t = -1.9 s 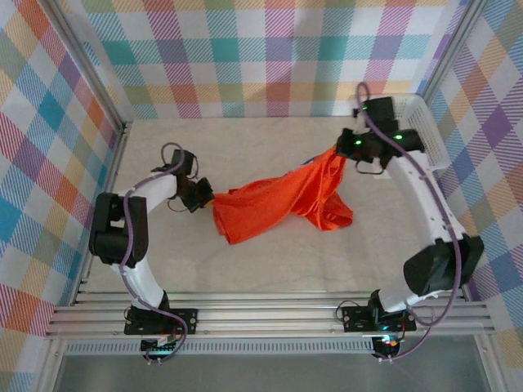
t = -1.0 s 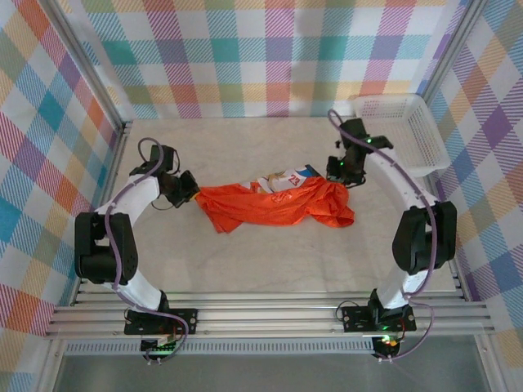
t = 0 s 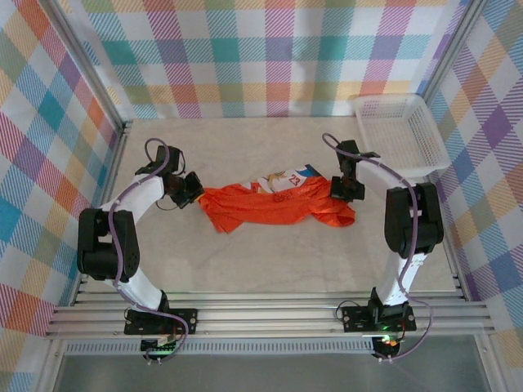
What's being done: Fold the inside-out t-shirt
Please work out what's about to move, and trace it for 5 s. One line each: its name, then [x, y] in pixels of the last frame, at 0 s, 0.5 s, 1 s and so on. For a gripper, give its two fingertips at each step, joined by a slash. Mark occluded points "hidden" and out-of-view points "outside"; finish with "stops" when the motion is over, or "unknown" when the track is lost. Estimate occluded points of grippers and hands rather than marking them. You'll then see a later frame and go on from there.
robot's left gripper: [202, 195]/[203, 195] [202, 194]/[203, 194] [203, 194]/[203, 194] [203, 194]/[203, 194] [202, 192]/[202, 192] [181, 181]/[181, 181] [210, 185]/[210, 185] [221, 193]/[221, 193] [223, 193]/[223, 193] [221, 194]/[221, 194] [212, 199]/[212, 199]
robot's right gripper: [343, 198]/[343, 198] [342, 191]/[348, 192] [333, 199]/[335, 199] [329, 200]/[330, 201] [337, 160]/[337, 160] [356, 150]/[356, 150] [297, 195]/[298, 195] [282, 179]/[288, 182] [284, 191]/[293, 193] [289, 208]/[289, 208] [350, 208]/[350, 208]

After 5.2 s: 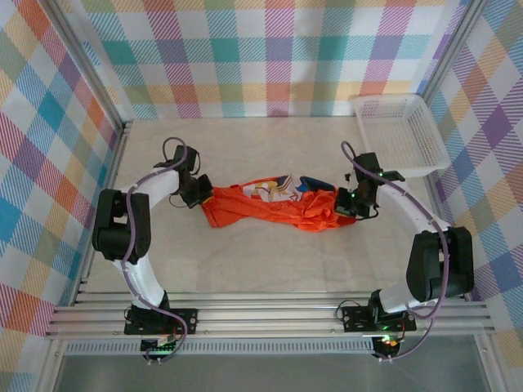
orange t-shirt: [279, 203] [279, 203] [279, 203] [279, 203] [277, 201] [259, 171] [249, 193] [249, 213] [252, 210] [257, 188] [259, 180]
robot's left gripper: [210, 198]/[210, 198] [211, 195]/[211, 194] [212, 196]/[212, 196] [211, 197]/[211, 197] [204, 192]/[204, 192] [120, 118]/[120, 118] [137, 111]/[137, 111] [181, 142]/[191, 135] [203, 215]/[215, 209] [212, 197]/[221, 191] [212, 195]/[225, 190]
robot's right gripper: [337, 211]/[337, 211] [313, 182]/[313, 182] [329, 206]/[334, 208] [319, 209]/[333, 211] [324, 190]/[324, 190] [372, 122]/[372, 122] [358, 105]/[358, 105] [315, 128]/[328, 130] [289, 218]/[305, 220] [304, 183]/[317, 189] [293, 199]/[310, 202]

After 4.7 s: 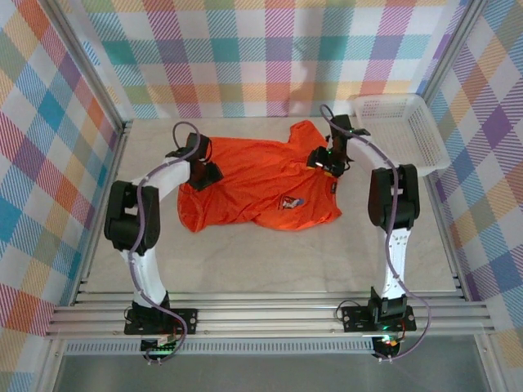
orange t-shirt: [259, 180] [259, 180] [259, 180] [260, 181] [261, 189] [261, 199] stops
robot's left gripper: [208, 184]/[218, 178] [210, 227]/[227, 220] [190, 231]/[206, 224] [176, 208]/[176, 208] [157, 187]/[157, 187] [187, 180]/[201, 176] [260, 181]/[273, 180] [286, 198]/[299, 200] [288, 198]/[288, 198] [284, 183]/[285, 183] [275, 204]/[275, 204]
robot's right gripper: [310, 167]/[324, 173] [294, 228]/[312, 229] [300, 221]/[319, 223] [317, 215]/[318, 215] [333, 191]/[333, 191] [308, 189]/[324, 192] [317, 214]/[317, 214] [321, 225]/[321, 225] [315, 205]/[323, 209] [297, 185]/[305, 192] [330, 197]/[330, 197]

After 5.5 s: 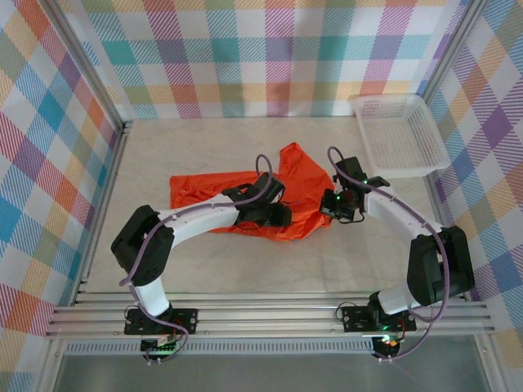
robot's left gripper: [278, 219]/[288, 220] [278, 211]/[292, 219] [296, 211]/[310, 225] [299, 199]/[300, 199] [295, 184]/[296, 185] [284, 187]/[284, 187] [283, 186]/[283, 186] [270, 173]/[270, 173] [270, 177]/[270, 177] stops
robot's right gripper: [323, 211]/[324, 211] [331, 208]/[331, 208] [330, 207]/[330, 207] [331, 210]/[331, 210] [324, 191]/[324, 191] [302, 204]/[302, 204] [283, 195]/[283, 195] [312, 200]/[313, 200] [304, 197]/[306, 199] [279, 192]/[279, 192] [274, 180]/[275, 181]

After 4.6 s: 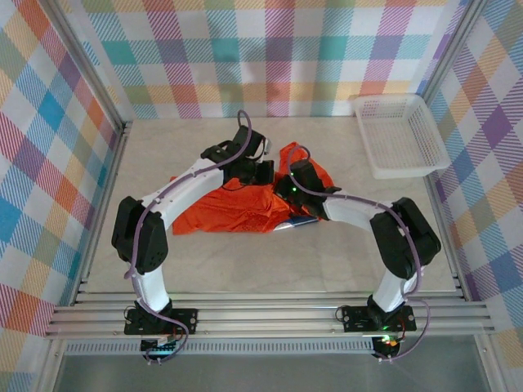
robot's left gripper: [271, 178]/[271, 178] [270, 180]/[270, 180] [269, 177]/[269, 177] [254, 177]/[254, 177] [259, 197]/[259, 197] [262, 213]/[262, 213] [260, 210]/[260, 210] [259, 207]/[259, 207] [265, 196]/[265, 196] [264, 197]/[264, 197] [270, 200]/[278, 199]
robot's right gripper: [278, 187]/[278, 187] [270, 184]/[272, 186] [262, 187]/[271, 194] [279, 181]/[280, 182] [297, 202]/[298, 202] [298, 219]/[307, 222] [275, 212]/[285, 213] [283, 197]/[283, 197] [291, 199]/[297, 200] [286, 214]/[286, 214] [313, 220]/[313, 220]

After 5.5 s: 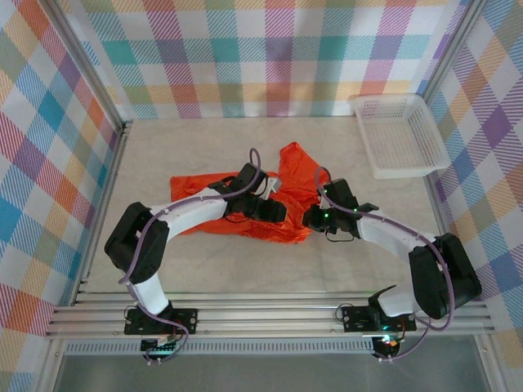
robot's left gripper: [275, 216]/[285, 217] [283, 222]/[283, 222] [280, 212]/[281, 212] [277, 218]/[277, 218] [280, 212]/[280, 212] [284, 209]/[284, 209] [278, 210]/[290, 210] [283, 211]/[283, 211] [292, 198]/[293, 198] [283, 215]/[283, 215] [279, 217]/[280, 217]
robot's right gripper: [304, 221]/[304, 221] [306, 212]/[306, 212] [304, 221]/[314, 223] [284, 216]/[299, 215] [290, 215]/[304, 214] [290, 222]/[304, 219] [304, 197]/[304, 197] [308, 196]/[308, 196] [301, 202]/[310, 204] [305, 197]/[306, 197] [285, 209]/[291, 210]

